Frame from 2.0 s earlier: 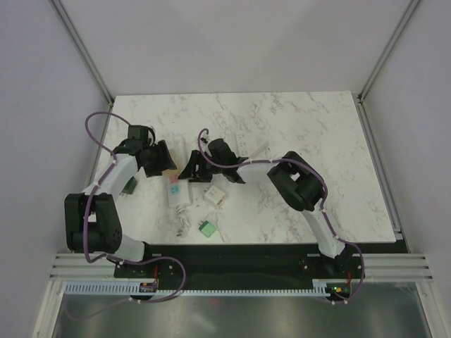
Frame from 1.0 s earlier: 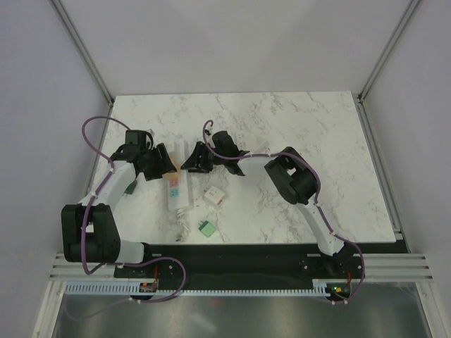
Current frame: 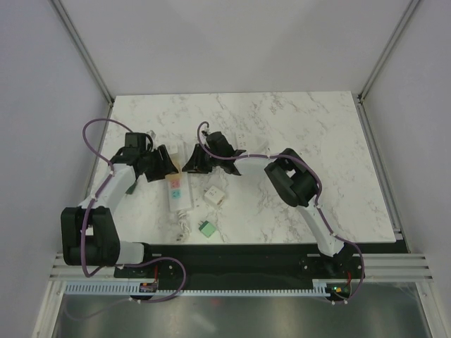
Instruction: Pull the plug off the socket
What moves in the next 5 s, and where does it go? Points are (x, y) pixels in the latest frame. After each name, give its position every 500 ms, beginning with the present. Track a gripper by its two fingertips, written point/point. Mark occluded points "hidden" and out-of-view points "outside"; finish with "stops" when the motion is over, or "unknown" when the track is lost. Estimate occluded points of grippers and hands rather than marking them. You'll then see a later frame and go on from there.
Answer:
orange cube plug: (173, 170) (173, 168) (174, 169) (172, 170) (171, 172) (171, 173) (172, 172) (173, 171) hidden hidden (136, 151)
white adapter with orange marking: (214, 196) (214, 196) (214, 196) (214, 196) (214, 196) (214, 196) (214, 196) (214, 196) (215, 197) (217, 203) (218, 205)
robot's left gripper: (165, 176)/(177, 171) (168, 164)/(168, 164) (161, 172)/(180, 166) (166, 172)/(179, 168) (166, 173)/(178, 170) (164, 174)/(177, 171) (165, 173)/(178, 169) (166, 170)/(179, 167) (141, 166)/(155, 161) (127, 155)/(141, 150) (125, 151)/(138, 148)
robot's right gripper: (185, 170)/(189, 171) (186, 169)/(189, 169) (187, 168)/(189, 169) (187, 169)/(188, 169) (182, 173)/(191, 175) (184, 174)/(186, 175) (186, 172)/(188, 173) (187, 170)/(187, 170) (206, 176)/(206, 176) (214, 190)/(214, 190) (218, 188)/(218, 188)

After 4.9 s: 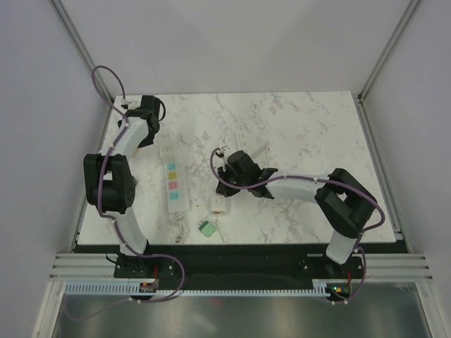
orange cube plug: (135, 150) (139, 156) (139, 158) stops
robot's left gripper: (124, 150)/(138, 147) (126, 159)/(139, 158) (123, 162)/(138, 160) (122, 153)/(144, 146) (153, 148)/(174, 140) (162, 155)/(183, 150) (167, 155)/(181, 152) (166, 151)/(181, 147) (168, 150)/(182, 145) (165, 149)/(179, 145) (164, 148)/(177, 144)
robot's right gripper: (218, 190)/(218, 190) (234, 178)/(234, 178) (232, 180)/(232, 180) (233, 182)/(233, 182) (234, 181)/(234, 181) (228, 178)/(228, 178) (203, 173)/(209, 172) (188, 175)/(197, 177) (180, 168)/(188, 170) (178, 167)/(182, 169) (178, 165)/(184, 168)

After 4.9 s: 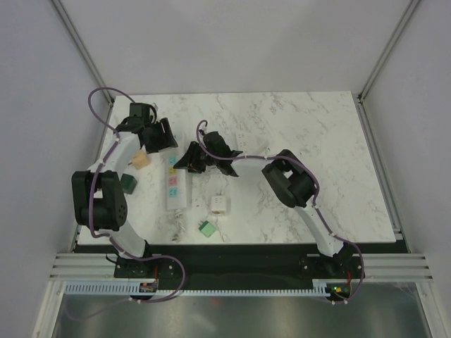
white power strip: (176, 174) (177, 172) (178, 174) (183, 168) (187, 168) stops
white cube plug: (168, 147) (168, 145) (165, 148) (159, 145) (157, 145) (154, 145) hidden hidden (150, 125) (149, 128) (149, 130)
robot's left gripper: (164, 149)/(177, 145) (164, 147)/(177, 142) (162, 152)/(174, 146) (158, 148)/(170, 140) (154, 148)/(166, 141) (150, 150)/(163, 143) (156, 150)/(172, 146) (146, 112)/(161, 113) (142, 118)/(154, 122) (136, 123)/(148, 127) (134, 126)/(151, 132)
robot's right gripper: (178, 167)/(183, 169) (178, 164)/(184, 166) (178, 168)/(183, 171) (183, 161)/(189, 164) (186, 160)/(200, 161) (204, 159)/(221, 156) (222, 185)/(239, 178) (223, 182)/(239, 175) stops

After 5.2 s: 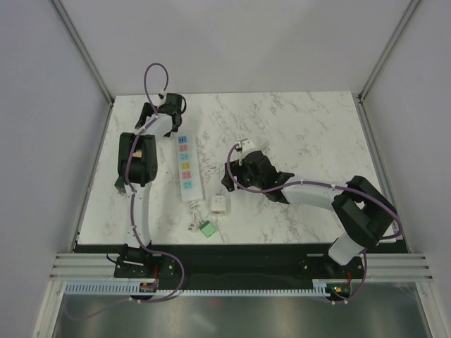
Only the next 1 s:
robot's left gripper: (136, 128)/(154, 133) (140, 112)/(163, 110) (170, 141)/(189, 134)

